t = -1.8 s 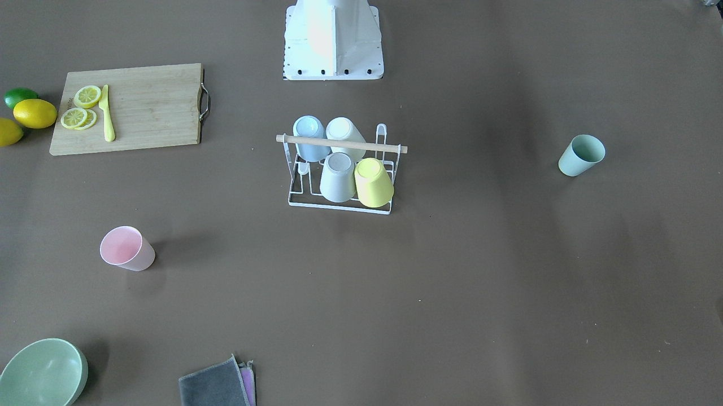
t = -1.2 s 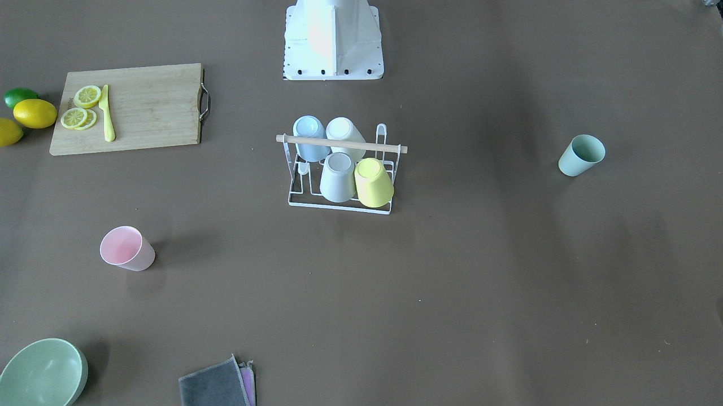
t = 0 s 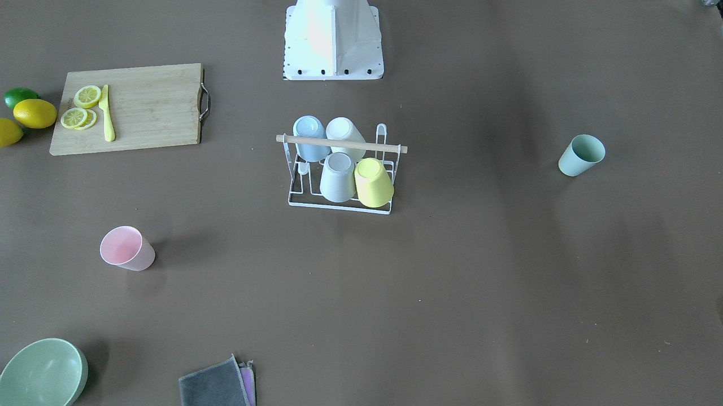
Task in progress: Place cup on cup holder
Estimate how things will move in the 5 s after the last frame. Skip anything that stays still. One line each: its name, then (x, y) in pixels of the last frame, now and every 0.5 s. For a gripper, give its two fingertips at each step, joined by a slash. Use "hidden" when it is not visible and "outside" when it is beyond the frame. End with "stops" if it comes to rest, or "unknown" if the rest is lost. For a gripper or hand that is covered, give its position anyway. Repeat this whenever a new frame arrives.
robot's left gripper: outside outside outside outside outside outside outside outside outside/(707, 177) (713, 199)/(666, 203) (656, 198)/(612, 199)
robot's right gripper: outside outside (2, 194)/outside (39, 203)/outside (83, 212)/(34, 243) (122, 220)/(79, 255) (145, 232)/(109, 270) (158, 234)/(130, 273) (159, 235)/(138, 274) (155, 236)/(138, 275) (140, 241)/(126, 281)

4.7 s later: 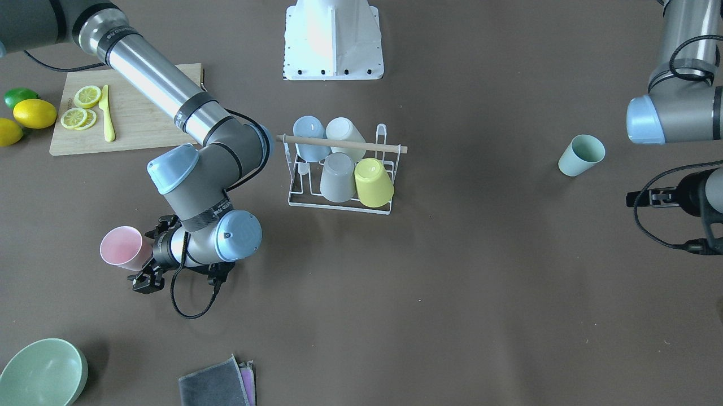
pink cup: (127, 248) (119, 250) (112, 252) (105, 254) (84, 253) (62, 253) (41, 249) (28, 242) (18, 233) (20, 231) (43, 225)
robot's left gripper: (678, 200)/(633, 201) (653, 197)/(610, 198) (640, 195)/(602, 197) (617, 192)/(579, 194) (604, 182)/(568, 183) (604, 174)/(568, 173) (602, 168)/(566, 168) (598, 166)/(563, 166) (595, 163)/(560, 164) stops
robot's right gripper: (150, 237)/(135, 277) (135, 241)/(122, 281) (127, 242)/(114, 282) (122, 243)/(108, 283) (114, 246)/(103, 277) (92, 246)/(78, 278) (55, 234)/(31, 267) (26, 221)/outside (38, 215)/(13, 251) (44, 223)/(22, 261) (57, 221)/(31, 260)

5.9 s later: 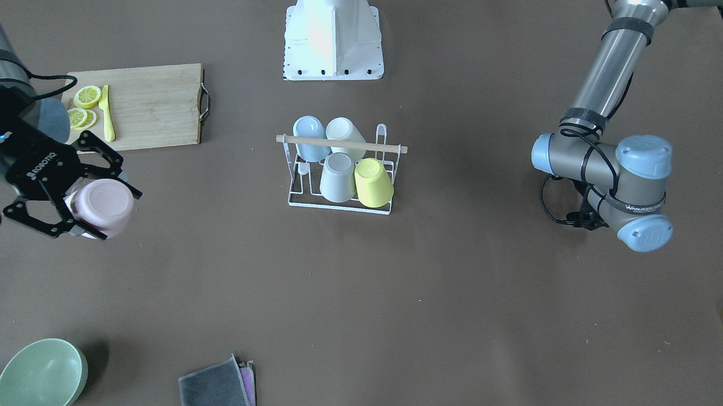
pink cup: (102, 208) (173, 178) (240, 151) (265, 152) (289, 152) (298, 154) (303, 158) (302, 163) (302, 168) stops
mint green cup: hidden hidden hidden hidden (615, 189) (588, 200) (556, 209) (509, 176) (462, 139) (420, 109) (403, 104)
robot's left gripper: (579, 150)/(553, 151) (580, 143)/(553, 145) (598, 144)/(568, 140) (633, 167)/(599, 155) (635, 200)/(600, 182) (595, 222)/(560, 201) (563, 236)/(527, 213) (522, 200)/(490, 172) (464, 159)/(439, 129) (422, 124)/(399, 95) (397, 110)/(373, 85)
robot's right gripper: (140, 200)/(108, 238) (230, 171)/(203, 211) (270, 131)/(253, 172) (288, 117)/(278, 157) (312, 136)/(304, 172) (321, 139)/(314, 173) (324, 144)/(317, 177) (323, 146)/(316, 180) (320, 142)/(309, 186) (319, 142)/(309, 187) (308, 157)/(297, 203)

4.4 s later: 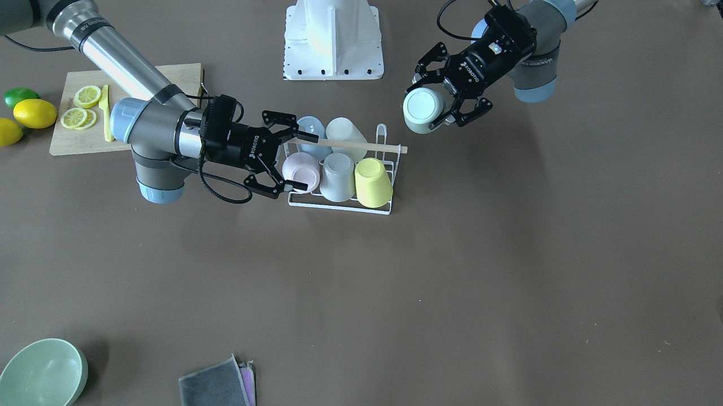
mint green cup: (424, 109) (406, 105) (389, 100) (381, 101) (381, 108) (381, 114) (382, 119) (383, 123) (384, 131) stops
robot's left gripper: (427, 128)/(403, 100) (402, 112)/(377, 87) (386, 107)/(362, 84) (388, 118)/(363, 96) (387, 129)/(362, 108) (385, 130)/(360, 108) (386, 132)/(361, 111) (388, 136)/(363, 115) (394, 141)/(367, 119) (406, 144)/(374, 116) (414, 158)/(381, 127)
robot's right gripper: (319, 142)/(309, 186) (310, 152)/(299, 197) (297, 181)/(283, 232) (262, 209)/(240, 265) (202, 258)/(165, 310) (127, 322)/(73, 349) (87, 307)/(26, 312) (48, 232)/outside outside outside outside

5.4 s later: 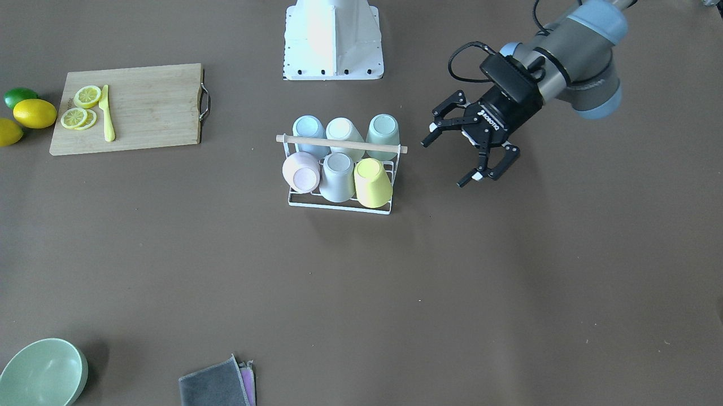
robot's left gripper: (455, 188)/(423, 151) (553, 217)/(513, 180) (665, 222)/(617, 208) outside/(695, 211) outside outside outside outside outside stops

